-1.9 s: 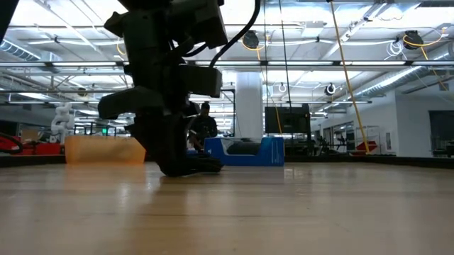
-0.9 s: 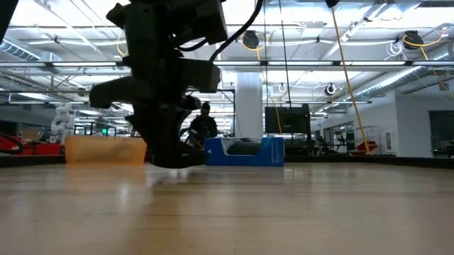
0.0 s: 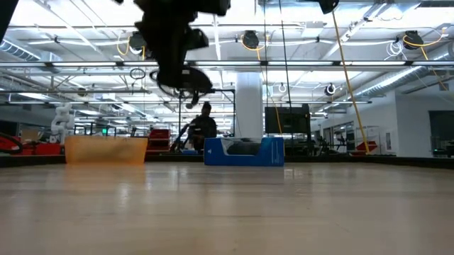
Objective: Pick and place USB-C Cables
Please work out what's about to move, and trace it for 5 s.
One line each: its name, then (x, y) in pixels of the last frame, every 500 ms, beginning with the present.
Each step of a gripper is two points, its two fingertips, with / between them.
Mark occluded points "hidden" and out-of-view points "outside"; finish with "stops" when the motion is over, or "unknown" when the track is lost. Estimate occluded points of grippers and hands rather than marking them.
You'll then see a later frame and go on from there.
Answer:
coiled black USB-C cable: (182, 84) (175, 33) (170, 15) (166, 0) (165, 0) (162, 4) (150, 24) (139, 45) (123, 62) (109, 83) (106, 106)
robot's left gripper: (175, 85)/(173, 84) (168, 31)/(166, 29) outside outside outside outside (151, 27)/(151, 26) (141, 48)/(141, 47) (127, 64)/(127, 63) (114, 86)/(115, 86) (113, 110)/(114, 111)

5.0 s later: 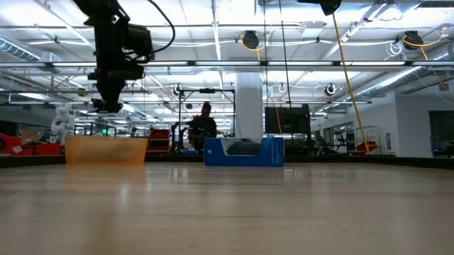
coiled black USB-C cable: (106, 106) (100, 127) (101, 137) (101, 146) (101, 149) stops
robot's left gripper: (113, 110)/(114, 111) (105, 131)/(106, 132) (101, 144)/(103, 144) (109, 144)/(110, 145) (110, 145)/(111, 145) (108, 149)/(111, 150) (117, 132)/(122, 133) (98, 122)/(104, 125) (95, 128)/(102, 131) (91, 138)/(97, 142) (91, 149)/(93, 150)

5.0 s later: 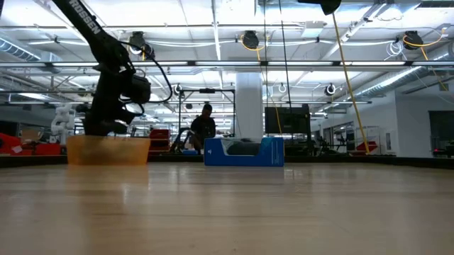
coiled black USB-C cable: (101, 152) (102, 140) (104, 127) (104, 127) (103, 141) (102, 150) stops
robot's left gripper: (91, 149)/(93, 150) (101, 133)/(102, 133) (112, 123)/(112, 123) (116, 123)/(114, 123) (111, 136)/(110, 137) (113, 133)/(107, 137) (130, 90)/(130, 93) (131, 58)/(131, 58) (141, 46)/(141, 46) (141, 66)/(141, 65) (135, 84)/(134, 84)
robot's right gripper: outside outside outside outside outside outside outside outside (298, 12)/(298, 12) (315, 24)/(315, 24) (320, 47)/(320, 47)

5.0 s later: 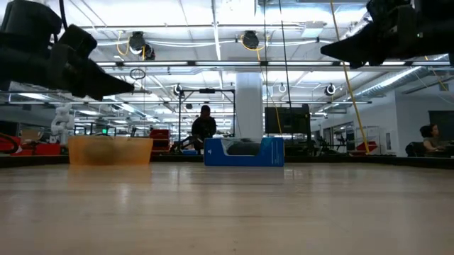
robot's left gripper: (135, 84)/(134, 84) (135, 80)/(135, 79) (134, 47)/(134, 47) (133, 45)/(133, 44) (133, 44)/(133, 44) (134, 66)/(133, 65) (124, 63)/(124, 63) (104, 20)/(104, 20) (99, 22)/(99, 22) (101, 56)/(100, 56) (102, 57)/(100, 56)
robot's right gripper: (320, 47)/(320, 47) (327, 54)/(327, 54) (344, 42)/(344, 42) (354, 42)/(354, 42) (352, 59)/(352, 59) (352, 63)/(352, 63) (352, 59)/(352, 59) stops

